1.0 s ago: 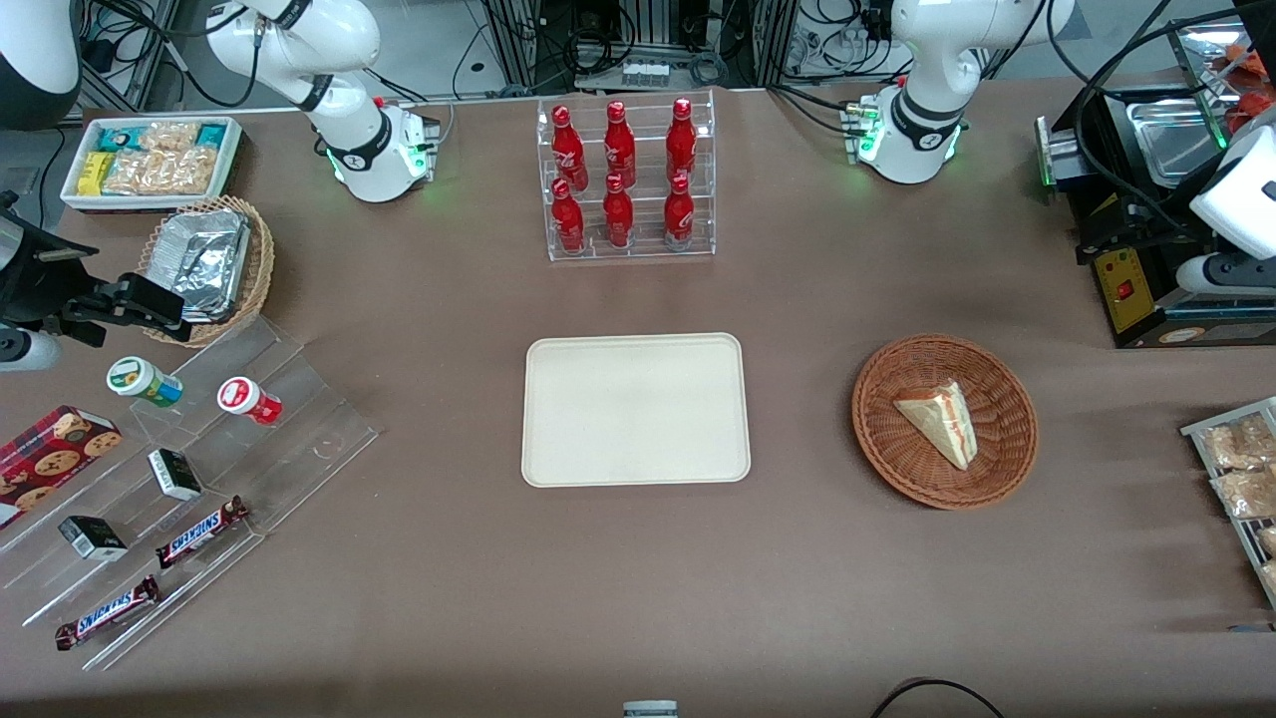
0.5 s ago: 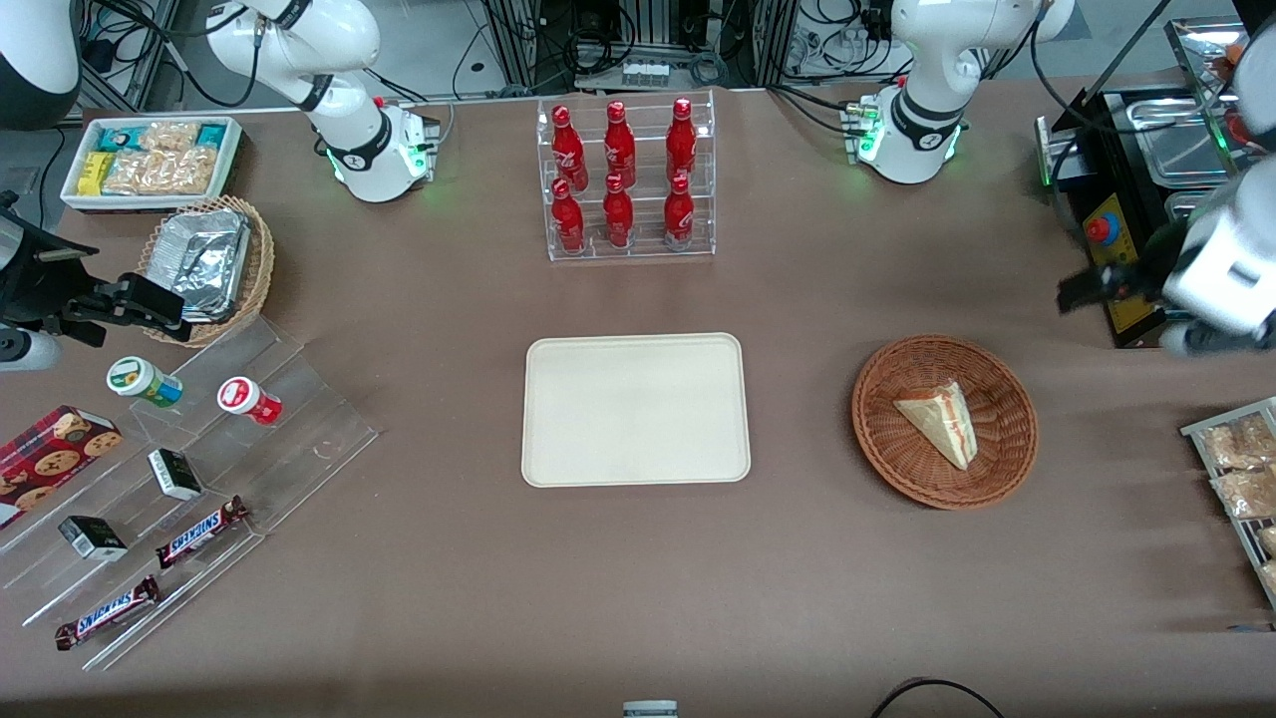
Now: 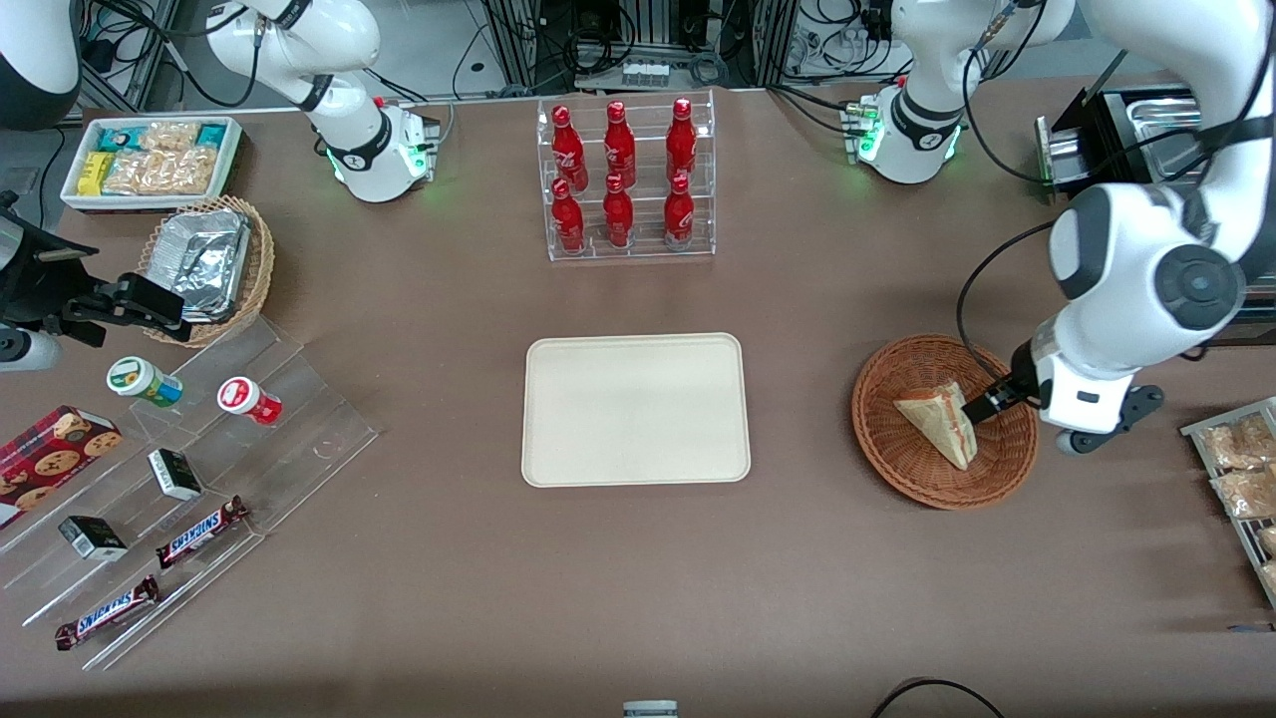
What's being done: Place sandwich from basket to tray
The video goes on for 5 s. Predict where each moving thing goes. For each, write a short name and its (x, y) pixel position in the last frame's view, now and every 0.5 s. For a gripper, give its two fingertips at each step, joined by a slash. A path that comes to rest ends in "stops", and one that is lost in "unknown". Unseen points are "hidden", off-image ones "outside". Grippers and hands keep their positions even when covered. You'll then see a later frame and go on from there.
triangular sandwich: (941, 421) (941, 421) (941, 421) (941, 422) (939, 425) (934, 390) (846, 373) (704, 376) (631, 400) stops
gripper: (971, 413)/(1020, 381) (950, 428)/(988, 392) (924, 434)/(962, 401) (926, 430)/(949, 411) (937, 423)/(939, 421) (956, 393)/(959, 391) (839, 347)/(842, 346) (677, 341)/(681, 340) (613, 371)/(617, 371) (621, 389)/(623, 389) (611, 390)/(632, 392)

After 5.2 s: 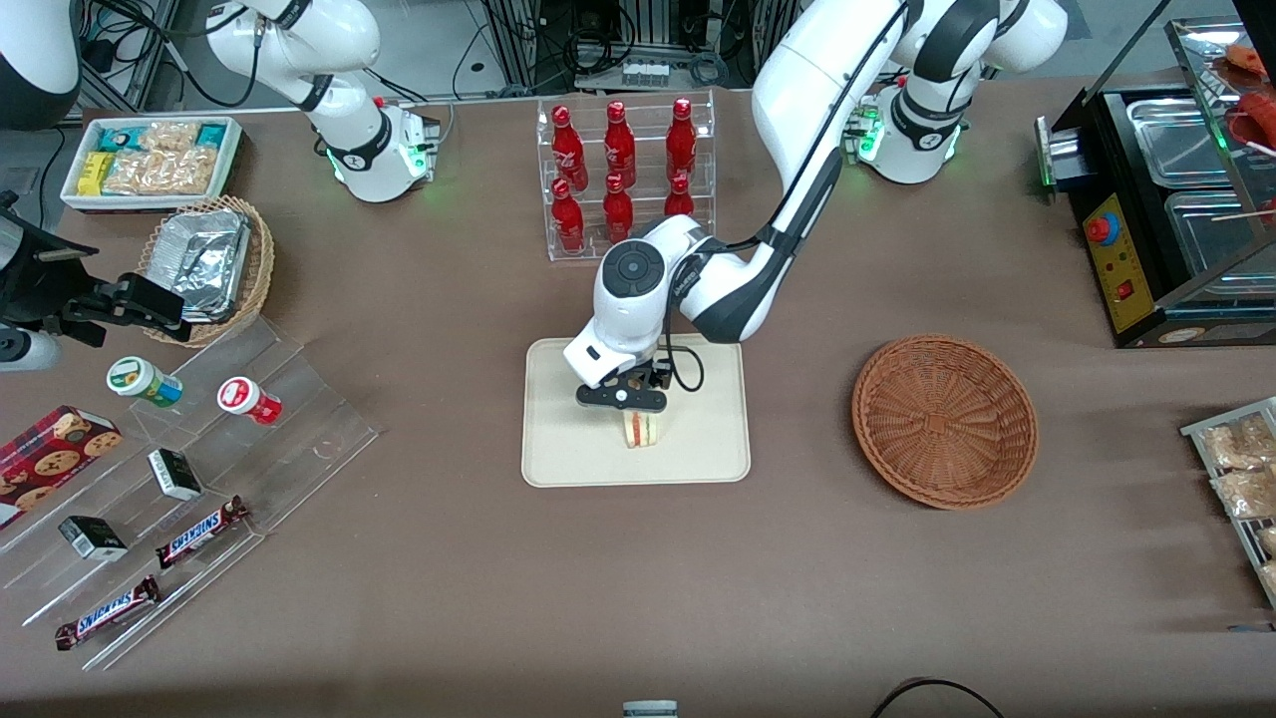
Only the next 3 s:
gripper: (603, 389)/(641, 392) (592, 386)/(645, 389) (617, 350)/(676, 348) (710, 309)/(780, 299) (860, 290)/(938, 284) (1021, 285)/(1103, 285) (1094, 272)/(1177, 276)

